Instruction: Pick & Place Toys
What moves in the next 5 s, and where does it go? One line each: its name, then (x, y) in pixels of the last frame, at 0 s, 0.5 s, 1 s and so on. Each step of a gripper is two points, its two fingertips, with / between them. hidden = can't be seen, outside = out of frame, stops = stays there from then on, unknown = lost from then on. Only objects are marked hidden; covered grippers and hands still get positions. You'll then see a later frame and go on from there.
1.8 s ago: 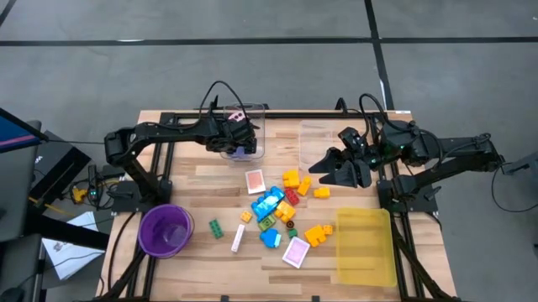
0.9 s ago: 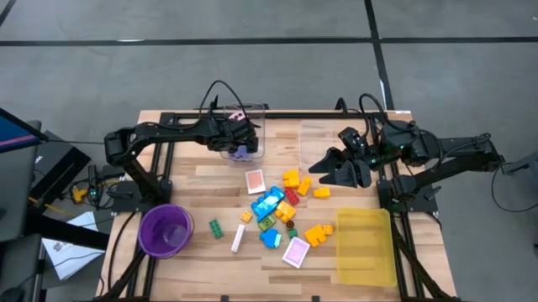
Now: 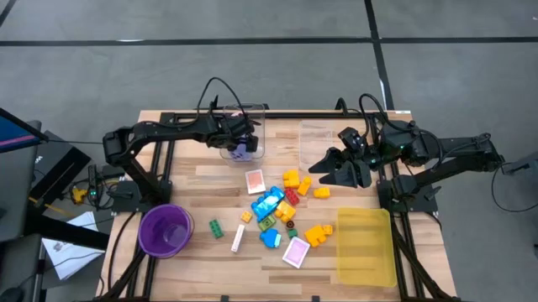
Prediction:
robot's left gripper: (230, 144)/(250, 146) (231, 143)/(250, 147) (229, 142)/(248, 144) (232, 139)/(251, 140) (234, 112)/(249, 114) (230, 107)/(244, 109) (238, 119)/(248, 122) (246, 169)/(247, 179) (227, 223)/(233, 234) (225, 237)/(240, 244) (228, 236)/(245, 243)

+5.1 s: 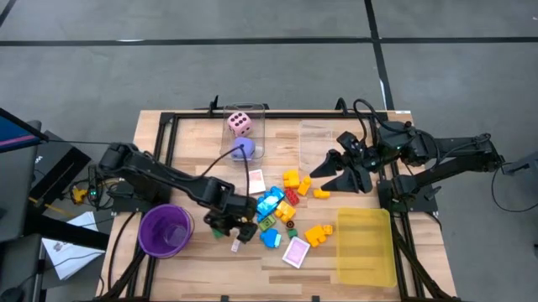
pink and white card box: (238, 238) (238, 238) (238, 238) (238, 238) (238, 238) (238, 238) (237, 238) (236, 237) (236, 237) (239, 235) (250, 229)
robot's left gripper: (228, 237)/(245, 243) (228, 237)/(242, 244) (227, 241)/(241, 248) (228, 242)/(241, 249) (230, 242)/(241, 247) (230, 246)/(241, 250) (230, 246)/(240, 250) (233, 247)/(238, 249) (234, 248)/(237, 249) (234, 247)/(238, 249) (239, 242)/(242, 244)

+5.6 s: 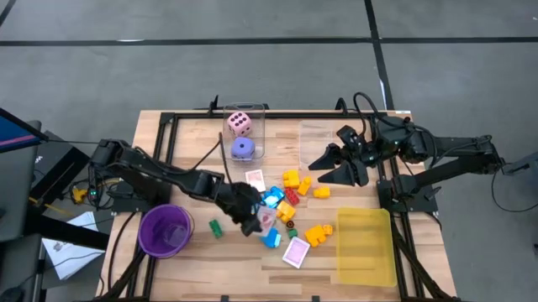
pink and white card box: (264, 221) (270, 197) (275, 177) stops
robot's left gripper: (260, 228)/(262, 231) (275, 203)/(276, 205) (279, 186)/(279, 188) stops
robot's right gripper: (317, 180)/(308, 169) (315, 176)/(308, 165) (305, 165)/(302, 155) (288, 164)/(286, 156) (287, 165)/(283, 157) (282, 170)/(280, 162) stops

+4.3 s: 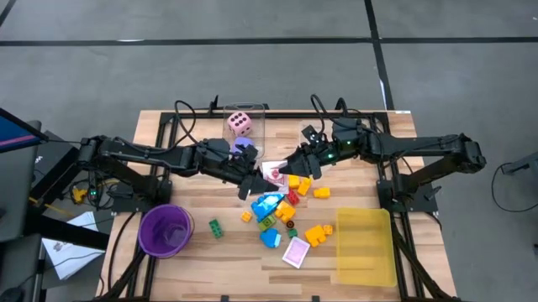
pink and white card box: (275, 178) (275, 178) (275, 178) (275, 178) (275, 179) (275, 179) (275, 179) (275, 179) (275, 179) (287, 176) (303, 169)
robot's left gripper: (278, 187)/(279, 189) (278, 187)/(278, 189) (278, 187)/(278, 189) (278, 187)/(278, 189) (278, 187)/(278, 189) (278, 187)/(278, 189) (278, 187)/(278, 190) (276, 191)/(276, 198) (274, 196)/(272, 205) stops
robot's right gripper: (279, 171)/(278, 165) (279, 170)/(278, 165) (279, 170)/(278, 165) (279, 170)/(278, 165) (279, 170)/(279, 168) (279, 170)/(279, 169) (279, 170)/(279, 168) (279, 170)/(279, 169) (279, 169)/(279, 167) (290, 169)/(289, 168) (314, 159)/(314, 156)

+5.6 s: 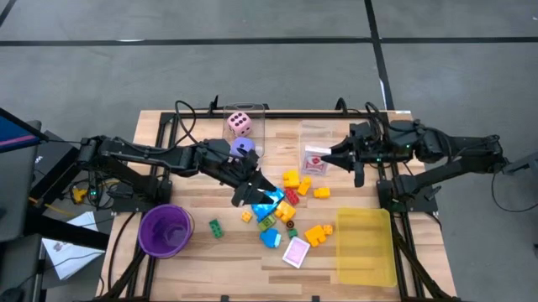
pink and white card box: (316, 161) (321, 151) (327, 141) (329, 140) (325, 140) (321, 141) (316, 139) (313, 139) stops
robot's left gripper: (276, 191)/(274, 202) (276, 191)/(274, 202) (277, 190)/(274, 201) (277, 188)/(276, 198) (277, 189)/(276, 198) (275, 198)/(273, 208) (274, 204)/(271, 214) (273, 205)/(271, 215) (272, 207)/(270, 217) stops
robot's right gripper: (321, 157)/(321, 154) (324, 153)/(325, 149) (328, 136)/(331, 134) (325, 134)/(328, 133) (324, 132)/(327, 131) (318, 136)/(322, 136) (313, 132)/(317, 132) (311, 134)/(315, 134) stops

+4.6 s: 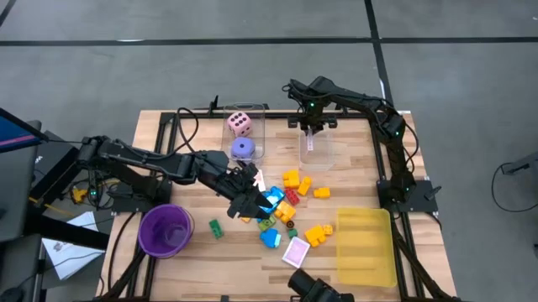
robot's right gripper: (308, 135)/(311, 135) (307, 137)/(311, 137) (306, 138)/(309, 138) (305, 138)/(308, 138) (302, 138)/(307, 138) (301, 138)/(306, 138) (299, 138)/(308, 138) (301, 133)/(310, 133) (313, 129)/(321, 128) (323, 133)/(323, 133) (321, 130)/(321, 130)

